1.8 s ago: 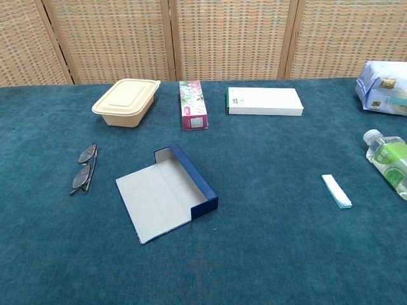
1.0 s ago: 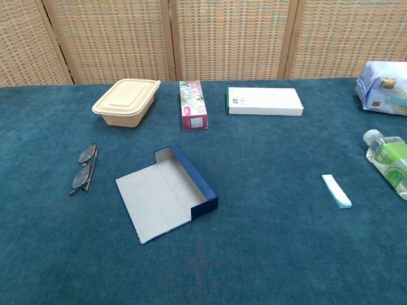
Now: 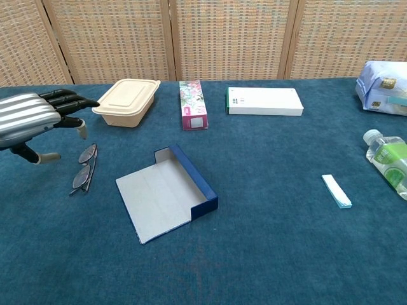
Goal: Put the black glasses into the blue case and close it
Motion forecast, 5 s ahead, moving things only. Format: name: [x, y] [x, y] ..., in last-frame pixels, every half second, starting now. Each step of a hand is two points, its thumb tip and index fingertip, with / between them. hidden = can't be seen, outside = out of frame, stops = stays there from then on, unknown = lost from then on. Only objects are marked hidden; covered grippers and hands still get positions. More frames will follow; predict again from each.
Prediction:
black glasses: [85, 168] [85, 168] [85, 169] [76, 170] [88, 164] [107, 162] [152, 172] [166, 176] [173, 182] [172, 192] [172, 191]
five-fingered robot hand: [60, 156]/[85, 138] [80, 166]/[106, 152] [78, 168]/[96, 159] [71, 167]/[76, 163] [81, 161]/[86, 157] [100, 159]/[104, 154] [145, 169]/[148, 164] [160, 172]/[163, 167] [168, 176]/[171, 171] [166, 181]/[210, 136] [160, 179]/[205, 129]

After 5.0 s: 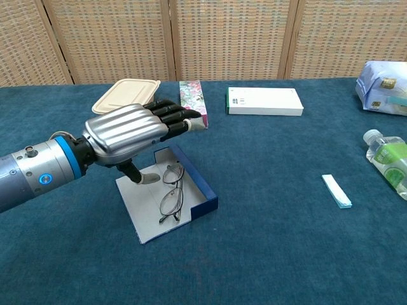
black glasses: [172, 191] [172, 191] [172, 191] [174, 189] [176, 185] [178, 182] stops
five-fingered robot hand: [160, 177]/[204, 127] [160, 204]/[211, 156] [157, 210]/[208, 162] [165, 210]/[215, 162] [174, 208]/[222, 161] [177, 202]/[226, 156] [146, 205]/[197, 155] [111, 209]/[153, 170] [112, 209]/[144, 181] [117, 209]/[147, 183] [121, 208]/[149, 186]

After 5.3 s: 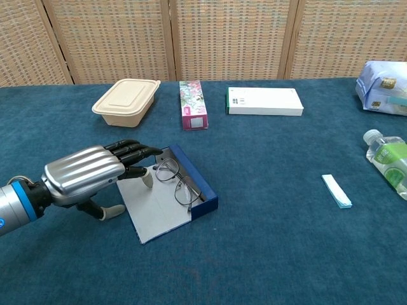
black glasses: [178, 182] [183, 180] [181, 180] [170, 182] [130, 192] [105, 202] hidden hidden hidden hidden hidden
blue glasses case: [167, 193] [172, 189] [175, 186] [166, 186] [125, 194] [101, 203] [101, 205] [104, 204] stops
five-fingered robot hand: [125, 208]/[151, 187] [130, 196]/[151, 185] [139, 186]/[156, 177] [136, 186]/[140, 184] [91, 186]/[96, 185] [72, 189]/[78, 187] [85, 190]/[94, 186] [88, 187]/[113, 161] [79, 190]/[127, 136] [67, 220]/[132, 163] [86, 221]/[142, 177]

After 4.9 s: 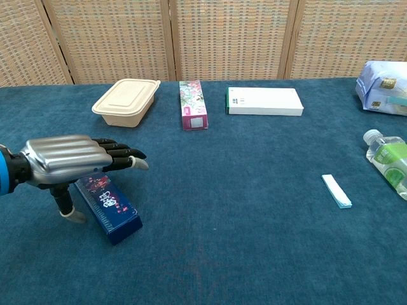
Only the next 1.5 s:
five-fingered robot hand: [85, 220]/[148, 168] [88, 222]/[125, 194] [68, 196]/[93, 164] [19, 135]/[39, 89]

